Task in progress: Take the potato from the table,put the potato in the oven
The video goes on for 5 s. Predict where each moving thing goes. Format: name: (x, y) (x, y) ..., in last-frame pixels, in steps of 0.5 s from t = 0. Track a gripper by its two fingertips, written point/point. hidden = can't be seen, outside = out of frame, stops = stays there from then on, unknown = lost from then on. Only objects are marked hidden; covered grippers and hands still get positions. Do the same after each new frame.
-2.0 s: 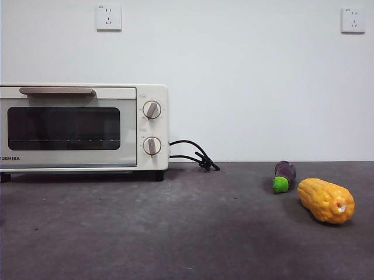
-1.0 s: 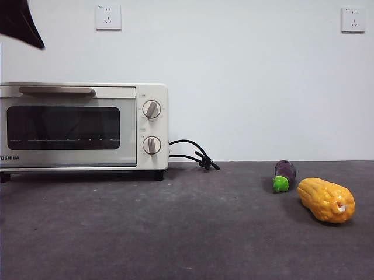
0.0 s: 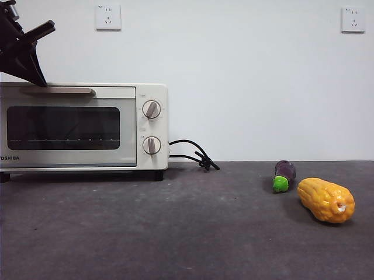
oven door with glass window: (68, 127) (67, 127) (65, 127) (65, 127) (62, 132) (56, 149) (54, 166) (54, 171) stops
left gripper: (44, 87)/(47, 86) (39, 88)/(43, 87) (34, 91)/(38, 89) (30, 94)/(34, 92) (20, 107)/(24, 106) (1, 137)/(6, 135) (0, 141)/(1, 139) (3, 96)/(7, 95) outside outside outside

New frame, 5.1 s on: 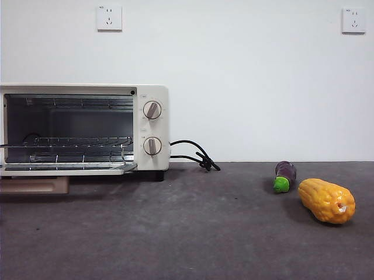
brown potato: hidden hidden hidden hidden hidden hidden hidden hidden (18, 88) (64, 87) (87, 100)
right gripper: outside (0, 35)/(12, 77) (0, 113)/(7, 144) (0, 158)/(0, 182) (0, 164)/(0, 187) (0, 190)/(0, 207) (0, 204)/(0, 217) (0, 151)/(6, 163) (9, 96)/(34, 106) (43, 97)/(83, 103) (68, 110)/(104, 115)

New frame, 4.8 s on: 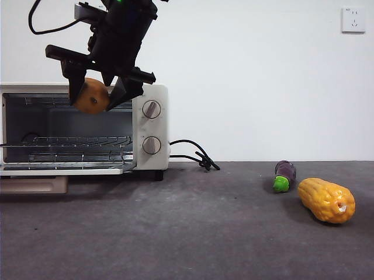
brown potato: (89, 96) (85, 106) (88, 115) (90, 127) (94, 127) (97, 127) (98, 129) stops
right gripper: (71, 106)/(107, 111) (66, 115)/(100, 121) (68, 124)/(102, 129) (71, 136)/(103, 140) (76, 135)/(108, 139) (75, 131)/(112, 136) (65, 119)/(113, 126) (60, 96)/(110, 103) (68, 75)/(121, 78) (119, 48)/(131, 47) outside

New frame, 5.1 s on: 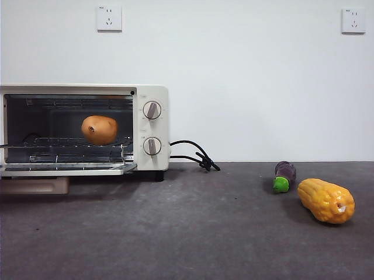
oven door with glass window: (54, 171) (54, 171) (54, 171) (54, 171) (54, 171) (55, 169) (58, 143) (62, 132) (67, 126) stops
brown potato: (99, 129) (99, 129) (99, 129) (99, 129) (99, 129) (101, 129) (104, 121) (106, 121) (109, 124) stops

